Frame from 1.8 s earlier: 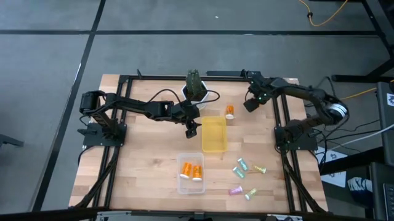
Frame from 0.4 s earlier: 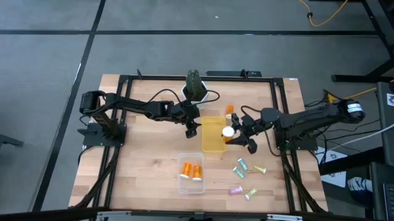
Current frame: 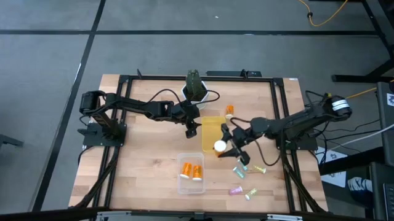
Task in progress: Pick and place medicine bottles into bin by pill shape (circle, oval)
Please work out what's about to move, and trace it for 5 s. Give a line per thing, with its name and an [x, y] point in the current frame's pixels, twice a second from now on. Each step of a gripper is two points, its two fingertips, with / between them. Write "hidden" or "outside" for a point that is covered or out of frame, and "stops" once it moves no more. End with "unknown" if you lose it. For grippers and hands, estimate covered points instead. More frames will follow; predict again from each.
orange pill bottle with white cap: [220, 149] [199, 160] [195, 165] [195, 165] [193, 163] stops
robot's left gripper: [199, 117]/[201, 124] [200, 119]/[201, 127] [200, 124]/[201, 132] [200, 124]/[201, 132] [200, 123]/[201, 132] [200, 126]/[201, 134] [200, 126]/[201, 134] [202, 127]/[202, 135] [203, 132]/[203, 141] stops
robot's right gripper: [217, 157]/[213, 150] [198, 168]/[194, 160] [194, 172]/[189, 163] [194, 172]/[189, 163] [191, 168]/[186, 156] [198, 174]/[194, 163] [215, 149]/[221, 140] [225, 119]/[235, 114] [231, 110]/[241, 108] [227, 104]/[237, 103] [227, 107]/[236, 106]

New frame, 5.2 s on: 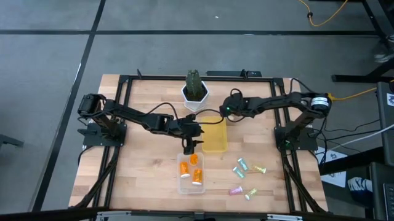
robot's left gripper: [204, 132]/[204, 141] [204, 132]/[204, 141] [204, 132]/[204, 141] [204, 133]/[204, 141] [204, 134]/[203, 143] [204, 135]/[203, 144] [191, 128]/[192, 137] [193, 131]/[194, 139] [200, 133]/[201, 141] [202, 134]/[203, 143] [204, 135]/[204, 143]
robot's right gripper: [228, 109]/[237, 107] [231, 108]/[241, 106] [230, 110]/[239, 108] [218, 112]/[226, 107] [214, 136]/[219, 127] [218, 143]/[223, 133] [214, 142]/[218, 131] [220, 157]/[223, 144] [224, 164]/[227, 150] stops

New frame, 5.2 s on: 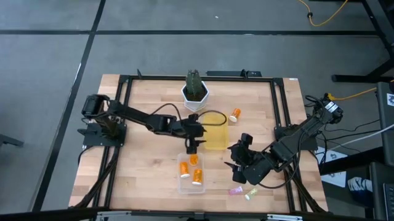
robot's left gripper: [206, 131]/[206, 140] [212, 128]/[212, 137] [210, 130]/[210, 138] [207, 128]/[207, 136] [204, 128]/[204, 136] [202, 127]/[203, 135] [215, 128]/[215, 137] [209, 129]/[209, 137] [206, 130]/[206, 138] [204, 132]/[204, 140] [203, 130]/[203, 138]
robot's right gripper: [225, 162]/[228, 149] [225, 162]/[228, 149] [228, 165]/[230, 151] [230, 169]/[232, 155] stops

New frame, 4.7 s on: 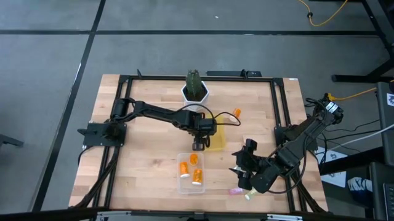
robot's left gripper: [204, 131]/[204, 139] [207, 128]/[207, 136] [189, 125]/[189, 133] [194, 126]/[194, 134] [198, 128]/[198, 136] [199, 128]/[199, 136] [197, 128]/[197, 136] [185, 117]/[184, 125] [169, 108]/[169, 117] [154, 102]/[157, 111] [155, 106]/[160, 113]
robot's right gripper: [230, 169]/[233, 155] [230, 169]/[233, 155] [232, 171]/[234, 158] [231, 171]/[234, 158] [231, 171]/[234, 158] [231, 171]/[234, 158] [231, 171]/[234, 158] [231, 171]/[234, 158] [231, 171]/[234, 158] [229, 166]/[233, 153] [228, 126]/[238, 118]

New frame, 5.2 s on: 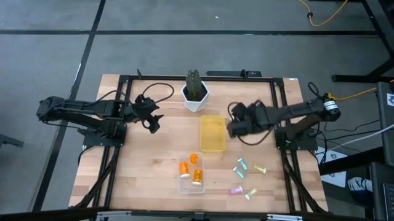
robot's left gripper: [159, 108]/[163, 115] [160, 106]/[163, 114] [158, 104]/[162, 111] [158, 103]/[162, 111] [157, 106]/[161, 113] [157, 106]/[161, 113] [164, 119]/[166, 127] [169, 118]/[169, 127] [166, 109]/[169, 117] [167, 117]/[167, 125] [166, 117]/[167, 125]
robot's right gripper: [236, 118]/[246, 109] [241, 110]/[245, 99] [241, 113]/[240, 103] [240, 116]/[237, 106] [237, 114]/[235, 105] [243, 118]/[243, 109] [252, 121]/[253, 112] [241, 111]/[242, 101] [236, 108]/[237, 97] [236, 109]/[237, 99] [240, 114]/[238, 104]

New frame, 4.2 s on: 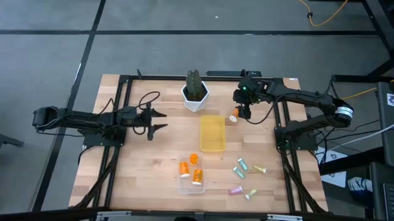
orange pill bottle with white cap: [235, 115] hidden hidden hidden hidden hidden hidden hidden hidden [200, 130] [192, 146]
robot's left gripper: [167, 116]/[168, 124] [167, 117]/[167, 125] [166, 117]/[167, 125] [166, 117]/[167, 125] [164, 116]/[164, 124] [159, 117]/[160, 125] stops
robot's right gripper: [236, 108]/[237, 97] [235, 114]/[234, 104] [239, 115]/[237, 105] [238, 120]/[235, 111] [238, 121]/[236, 112] [237, 122]/[237, 112] [236, 122]/[237, 112] [236, 122]/[237, 112] [239, 116]/[240, 110] [214, 122]/[215, 115] [188, 153]/[185, 146]

